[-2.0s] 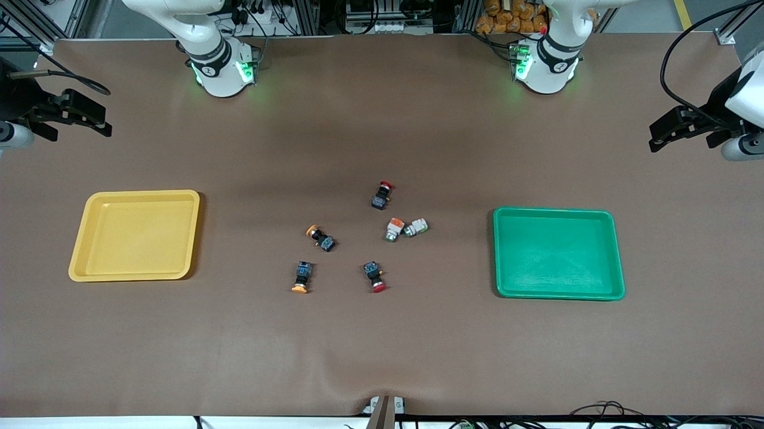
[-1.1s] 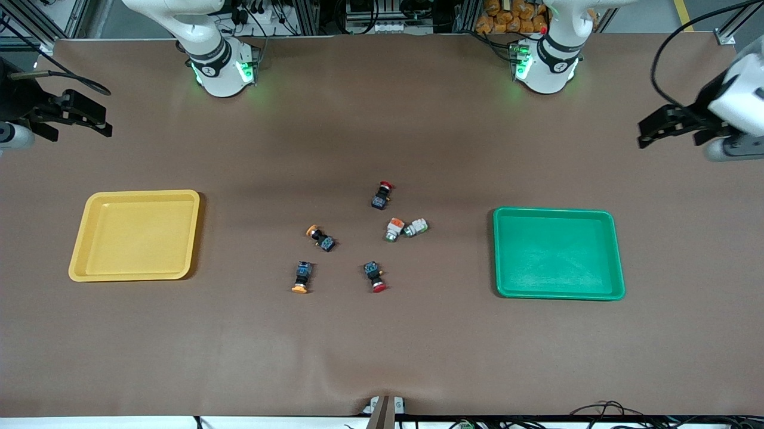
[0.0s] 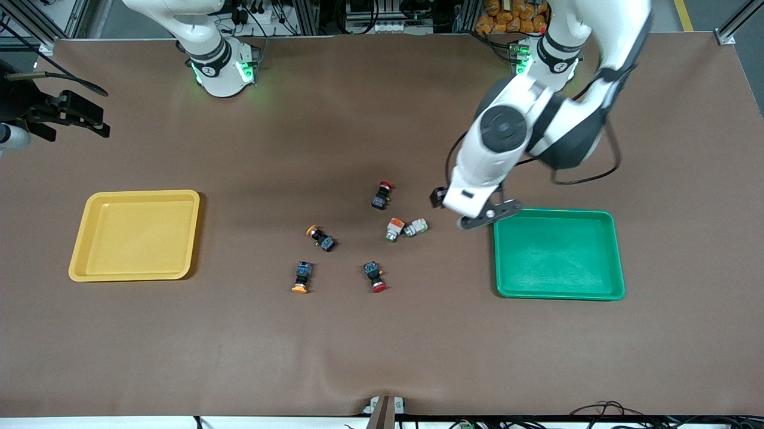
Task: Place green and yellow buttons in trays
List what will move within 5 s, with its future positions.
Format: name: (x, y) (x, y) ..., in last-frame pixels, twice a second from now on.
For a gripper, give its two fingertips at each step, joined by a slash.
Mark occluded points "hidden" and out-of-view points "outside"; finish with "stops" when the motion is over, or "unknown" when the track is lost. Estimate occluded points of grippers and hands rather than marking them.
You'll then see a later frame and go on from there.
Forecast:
robot's left gripper: (444, 205)/(479, 193) (404, 222)/(432, 207) (401, 228)/(428, 213) (401, 233)/(426, 218) (403, 238)/(428, 222) (405, 238)/(428, 223) (407, 235)/(424, 224) (459, 245)/(479, 233) (548, 252)/(568, 239) (570, 262)/(596, 248) (542, 260)/(571, 243)
robot's right gripper: (58, 137)/(107, 133) (58, 137)/(107, 133) (81, 155)/(127, 151) (97, 164)/(141, 160) (121, 165)/(161, 157) (167, 190)/(205, 177) (218, 225)/(256, 209) (248, 231)/(284, 216) (283, 256)/(315, 243) (302, 251)/(331, 236) (310, 245)/(338, 229)

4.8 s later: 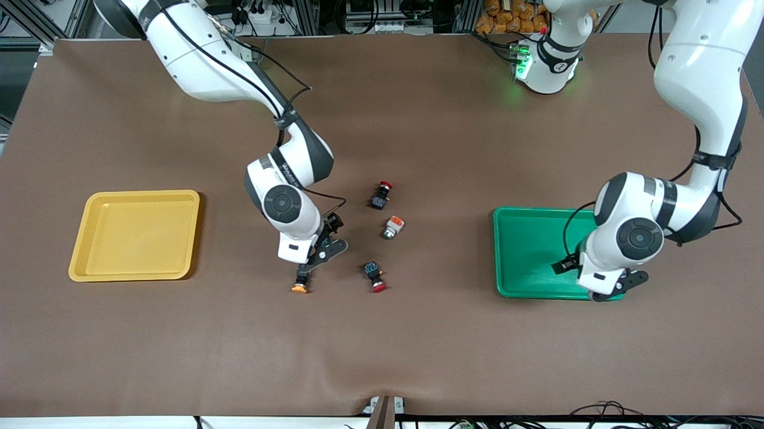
black-bodied yellow button: hidden hidden hidden hidden (211, 217) (186, 211) (144, 207) (138, 210) (141, 214) (143, 217) hidden
robot's left gripper: (561, 264)/(592, 248) (493, 252)/(520, 232) (433, 244)/(454, 220) (396, 239)/(414, 214) (384, 237)/(400, 213) (387, 237)/(398, 220) (419, 254)/(428, 235) (454, 265)/(465, 244) (506, 273)/(520, 253) (548, 276)/(563, 258) (551, 265)/(566, 248)
robot's right gripper: (305, 247)/(333, 231) (313, 246)/(340, 230) (319, 245)/(333, 237) (291, 243)/(305, 236) (223, 231)/(240, 227) (181, 217)/(197, 215) (141, 214)/(154, 209) (136, 221)/(145, 212) (132, 226)/(149, 207) (154, 226)/(176, 213) (208, 233)/(234, 218)

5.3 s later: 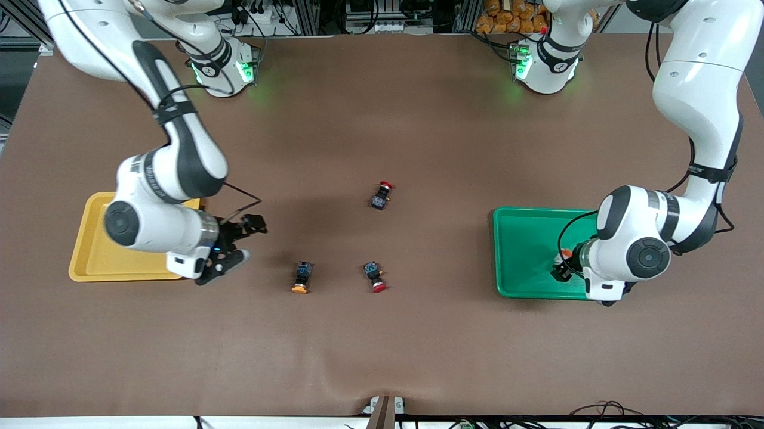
black-bodied yellow button: (302, 278) (302, 278) (302, 278) (302, 278) (302, 278) (302, 278) (265, 275) (201, 269) (165, 255) (175, 244) (180, 242)
robot's left gripper: (558, 266)/(579, 245) (565, 262)/(594, 240) (593, 235)/(632, 219) (638, 209)/(686, 200) (650, 184)/(698, 177) (659, 174)/(709, 168) (667, 164)/(719, 159) (666, 157)/(719, 153) (672, 157)/(725, 152) stops
robot's right gripper: (236, 247)/(264, 229) (285, 273)/(312, 252) (290, 274)/(320, 263) (288, 267)/(319, 263) (288, 265)/(316, 265) (300, 266)/(311, 267) (263, 262)/(275, 261) (194, 254)/(206, 252) (155, 244)/(165, 240) (154, 238)/(170, 230) (134, 250)/(160, 236)

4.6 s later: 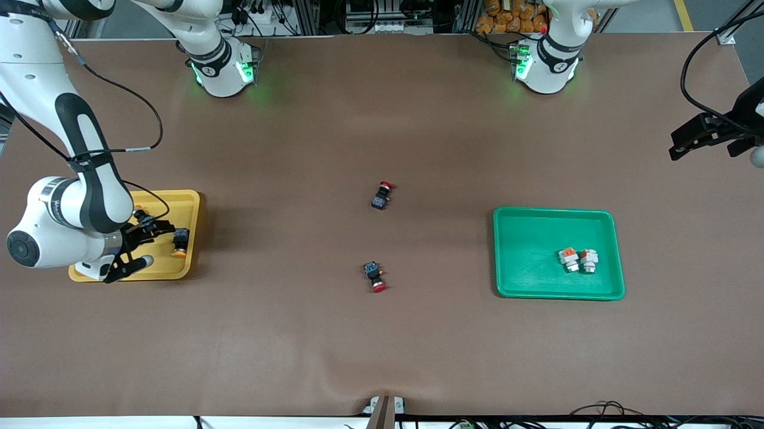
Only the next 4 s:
robot's right gripper: (152, 238)/(172, 228) (126, 255)/(154, 239) (89, 255)/(124, 239) (68, 186)/(114, 181) (65, 156)/(112, 154) (69, 146)/(115, 145) stops

